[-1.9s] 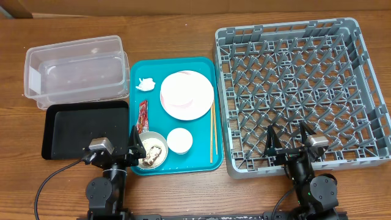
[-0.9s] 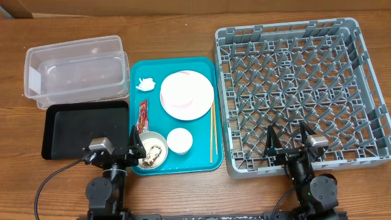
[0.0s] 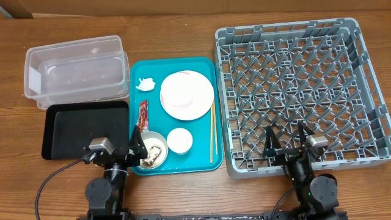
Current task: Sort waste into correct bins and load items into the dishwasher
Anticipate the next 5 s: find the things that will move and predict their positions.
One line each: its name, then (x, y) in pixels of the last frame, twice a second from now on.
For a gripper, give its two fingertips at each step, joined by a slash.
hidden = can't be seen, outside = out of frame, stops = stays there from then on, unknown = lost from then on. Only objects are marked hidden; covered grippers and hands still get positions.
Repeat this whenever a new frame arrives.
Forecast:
white cup: (180, 141) (180, 141) (180, 141) (180, 141) (180, 141) (180, 141) (180, 141) (180, 141) (181, 138) (186, 127) (199, 116)
robot's left gripper: (110, 130)/(138, 127) (135, 128)/(159, 136) (137, 123)/(162, 125) (163, 104)/(179, 109) (166, 140)/(195, 146) (160, 133)/(181, 134) (165, 131)/(174, 132) (164, 132)/(174, 133) (167, 136)/(172, 136) (169, 139)/(169, 139) (200, 106)/(200, 106)
robot's right gripper: (268, 127)/(297, 122) (250, 144)/(274, 131) (252, 130)/(278, 121) (237, 119)/(261, 110) (259, 114)/(287, 121) (261, 111)/(288, 120) (258, 112)/(285, 122) (258, 114)/(286, 124) (258, 114)/(286, 124) (258, 114)/(285, 124) (229, 108)/(242, 98)

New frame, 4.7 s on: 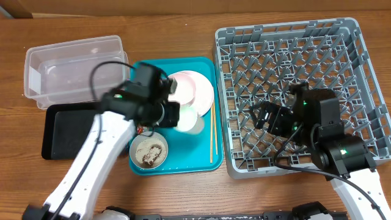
white cup: (189, 121) (205, 113) (217, 107) (217, 110) (253, 110) (284, 123) (285, 132) (281, 132) (281, 132) hidden hidden
robot's left gripper: (178, 117)/(178, 117) (206, 105)/(206, 105) (209, 102)/(209, 102) (212, 102)/(214, 106) (200, 99)/(214, 103) (183, 102)/(206, 102) (180, 102)/(204, 102) (176, 108)/(201, 107) (151, 103)/(178, 99) (135, 111)/(163, 105) (114, 123)/(150, 114)
robot's right gripper: (248, 108)/(273, 115) (227, 118)/(234, 103) (224, 126)/(225, 108) (223, 122)/(224, 109) (256, 108)/(265, 105) (287, 133)/(302, 144) (277, 131)/(299, 142) (264, 110)/(286, 116) (219, 113)/(240, 111) (205, 103)/(224, 102) (187, 98)/(205, 95)

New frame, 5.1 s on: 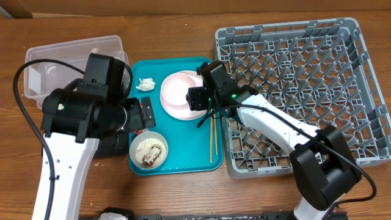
small pink bowl: (178, 90) (177, 93) (178, 99) (181, 101) (185, 96) (195, 78) (251, 61) hidden hidden hidden (321, 61)
robot's left gripper: (116, 126)/(152, 117) (113, 130)/(150, 123) (113, 134)/(150, 126) (115, 132)/(151, 124) (117, 130)/(153, 121) (120, 126)/(156, 117) (125, 123)/(160, 114) (138, 118)/(170, 107) (142, 120)/(173, 107) (125, 132)/(160, 120) (114, 141)/(152, 134)
robot's right gripper: (187, 97)/(203, 95) (188, 93)/(199, 93) (196, 95)/(196, 95) (190, 87)/(203, 87) (196, 100)/(197, 100) (201, 90)/(201, 90) (282, 65)/(283, 65) (337, 65)/(337, 65) (329, 61)/(329, 61) (328, 61)/(328, 61) (332, 64)/(332, 64)

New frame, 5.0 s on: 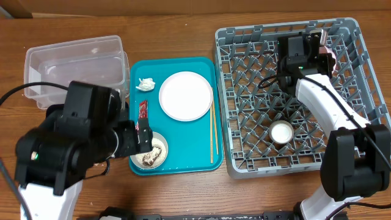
small pink bowl: (321, 61) (303, 59) (308, 57) (313, 59) (302, 58) (307, 60) (298, 65) (286, 73) (282, 73) stops
robot's right gripper: (332, 64)/(332, 64) (311, 61)/(311, 61) (317, 55)/(317, 55) (321, 61)/(321, 61) (310, 61)/(310, 61) (318, 62)/(318, 62) (305, 63)/(306, 63) (274, 66)/(294, 59) (218, 78)/(243, 65) (187, 109)/(206, 109) (191, 111)/(204, 117)

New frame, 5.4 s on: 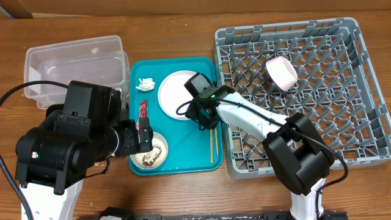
pale pink plate: (185, 95) (172, 108) (174, 109) (175, 81) (253, 34) (278, 38) (276, 48) (276, 51) (276, 53) (280, 55) (277, 58)
robot's right gripper: (191, 115)/(202, 121) (198, 117)/(198, 117) (200, 118)/(200, 118) (208, 83)/(208, 83) (281, 49)/(282, 49) (314, 47)/(314, 47) (303, 56)/(303, 56) (306, 53)/(306, 53) (287, 59)/(300, 58) (295, 56)/(295, 56) (295, 59)/(295, 59)

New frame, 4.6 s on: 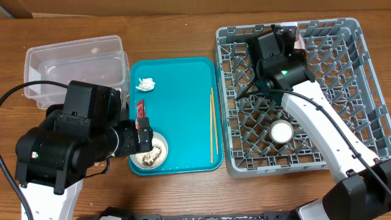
pale pink plate: (281, 56) (275, 59) (270, 61) (265, 64) stops
robot's right gripper: (295, 57)/(295, 57) (293, 60)/(293, 60) (224, 77)/(238, 75) (205, 118)/(213, 115) (206, 129)/(214, 126) (205, 128)/(213, 124) (207, 125)/(212, 123) (204, 132)/(211, 128) (202, 137)/(210, 131) (201, 128)/(210, 122) (203, 125)/(212, 119)

